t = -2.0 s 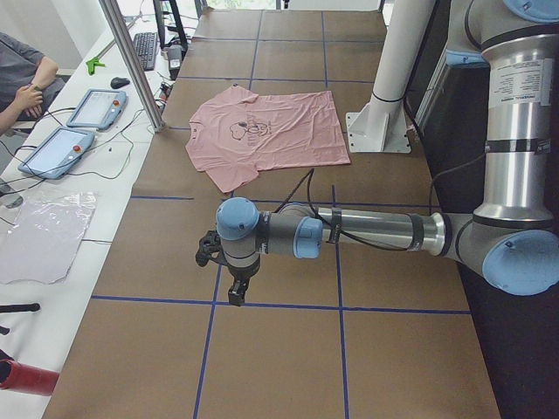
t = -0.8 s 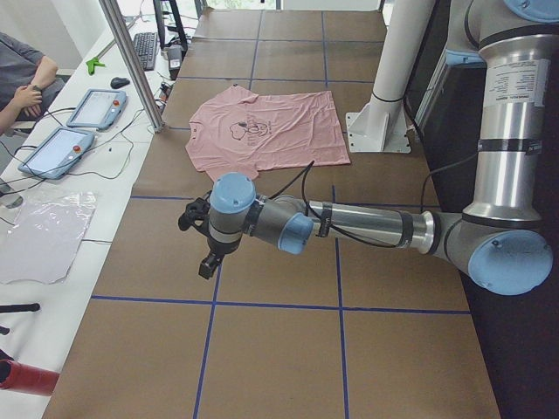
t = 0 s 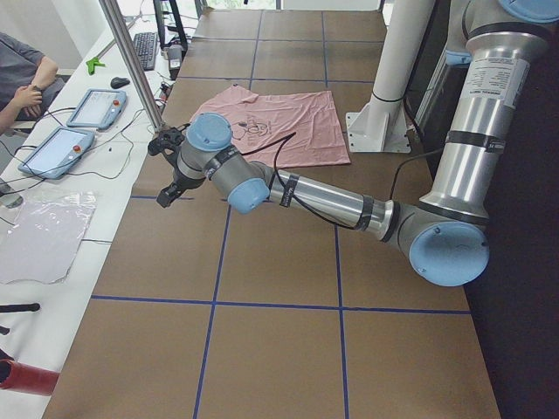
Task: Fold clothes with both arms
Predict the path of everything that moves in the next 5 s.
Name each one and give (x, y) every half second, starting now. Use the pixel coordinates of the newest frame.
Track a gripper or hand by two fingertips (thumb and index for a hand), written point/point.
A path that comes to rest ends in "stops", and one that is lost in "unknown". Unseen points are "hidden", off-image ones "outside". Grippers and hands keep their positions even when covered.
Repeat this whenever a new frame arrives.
robot's left gripper: (167, 203)/(191, 184) (173, 192)/(196, 174) (187, 194)/(209, 177) stops
robot's right gripper: (246, 9)/(243, 2) (236, 40)/(235, 33) (233, 71)/(234, 63) (231, 85)/(232, 79) (233, 88)/(234, 83) (234, 89)/(235, 83) (234, 89)/(236, 85) (234, 89)/(235, 86) (233, 86)/(233, 85) (232, 98)/(233, 98) (231, 107)/(233, 104)

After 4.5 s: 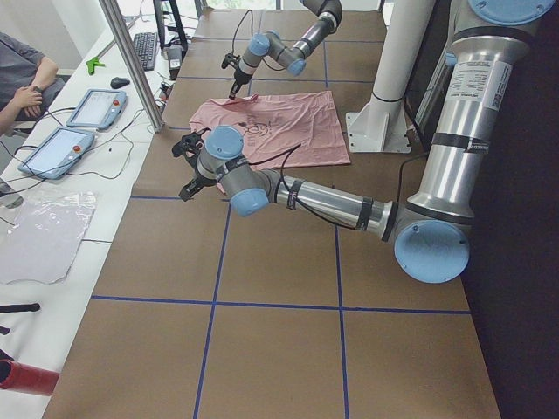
hand on the left: (35, 86)/(42, 94) (36, 87)/(42, 95) (37, 87)/(43, 95) (42, 96)/(46, 102) (47, 106)/(50, 110) stops
hand on the right: (27, 112)/(35, 116) (27, 112)/(35, 116) (28, 112)/(36, 116) (18, 87)/(25, 93) (9, 58)/(13, 63) (11, 35)/(7, 29) stops
robot's left gripper: (188, 196)/(209, 179) (188, 197)/(209, 180) (193, 196)/(213, 179) (200, 189)/(214, 171) (216, 184)/(221, 172) (221, 192)/(225, 183) (222, 196)/(225, 187) (222, 196)/(225, 188) (226, 194)/(228, 188) (227, 188)/(228, 188) (227, 171)/(227, 171)
robot's right gripper: (232, 98)/(232, 97) (231, 106)/(233, 104) (225, 100)/(229, 90) (226, 68)/(226, 58) (240, 48)/(237, 40) stops

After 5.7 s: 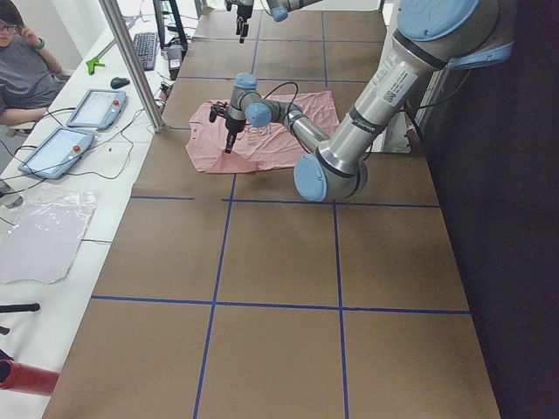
hand on the right: (18, 34)/(16, 26) (12, 33)/(9, 25) (6, 32)/(3, 25) stops
robot's left gripper: (228, 153)/(228, 153) (226, 154)/(228, 149) (235, 143)/(242, 130) (262, 137)/(268, 121) (300, 135)/(302, 118) (323, 148)/(321, 133) (340, 157)/(337, 148) (345, 163)/(343, 154) (348, 164)/(346, 157) stops
robot's right gripper: (243, 46)/(240, 38) (243, 46)/(239, 38) (244, 48)/(242, 41) (269, 59)/(268, 53) (299, 66)/(299, 60) (314, 79)/(314, 72) stops

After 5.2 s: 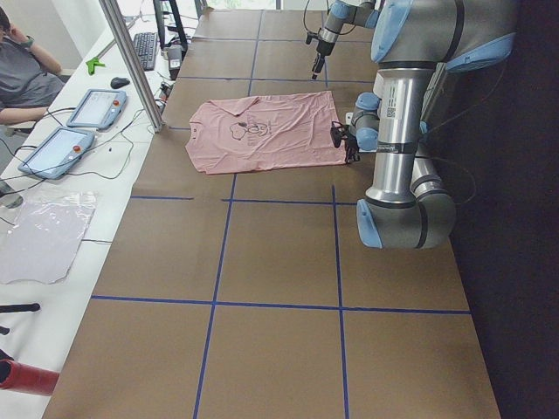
robot's left gripper: (348, 165)/(347, 161) (347, 163)/(347, 163) (347, 161)/(347, 161) (345, 161)/(345, 161) (343, 160)/(343, 160) (342, 160)/(342, 159) (341, 160)/(341, 159) (341, 160)/(341, 160) (341, 160)/(341, 159) (341, 159)/(341, 159) (343, 142)/(343, 142)
robot's right gripper: (314, 80)/(314, 73) (314, 80)/(314, 73) (317, 82)/(317, 76) (323, 89)/(323, 84) (325, 92)/(326, 87) (326, 95)/(326, 90) (327, 95)/(327, 91) (328, 95)/(328, 92) (329, 95)/(328, 93) (329, 94)/(329, 94) (330, 86)/(330, 86)

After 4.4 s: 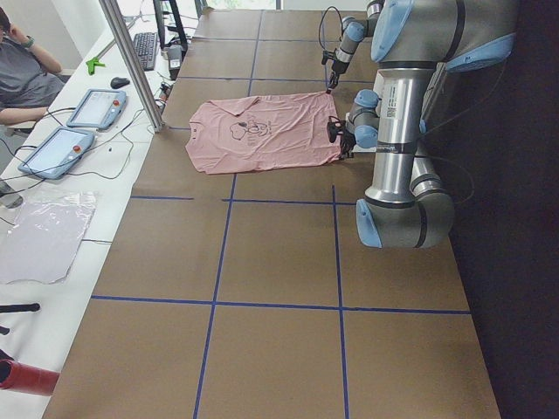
pink T-shirt: (266, 133) (271, 131) (276, 129) (278, 128) (271, 132) (264, 135) (259, 137) stops
robot's left gripper: (341, 159)/(341, 159) (341, 151)/(341, 151) (348, 119)/(348, 118) (342, 102)/(342, 102) (304, 110)/(304, 109) (268, 121)/(268, 120) (240, 138)/(240, 138) (227, 155)/(227, 155) (227, 161)/(227, 161) (229, 159)/(233, 150) (257, 159)/(264, 142)
robot's right gripper: (329, 94)/(329, 94) (329, 90)/(329, 90) (337, 65)/(337, 65) (335, 49)/(335, 48) (301, 54)/(301, 53) (272, 63)/(272, 63) (254, 75)/(254, 75) (241, 85)/(241, 84) (239, 89)/(240, 88) (237, 93)/(240, 83) (238, 80)/(238, 70)

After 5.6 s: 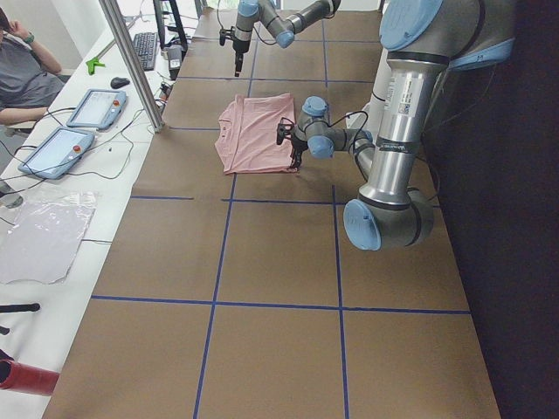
pink T-shirt: (258, 135) (258, 135) (258, 135) (258, 135) (258, 135) (258, 135) (258, 135) (258, 135) (257, 136) (247, 142) (232, 151)
robot's left gripper: (291, 168)/(292, 157) (295, 170)/(296, 162) (296, 167)/(296, 167) (285, 171)/(286, 170) (284, 174)/(286, 163) (287, 174)/(289, 164) (290, 172)/(292, 164) (294, 169)/(294, 167) (289, 170)/(289, 170) (244, 185)/(244, 184) (187, 188)/(187, 188)

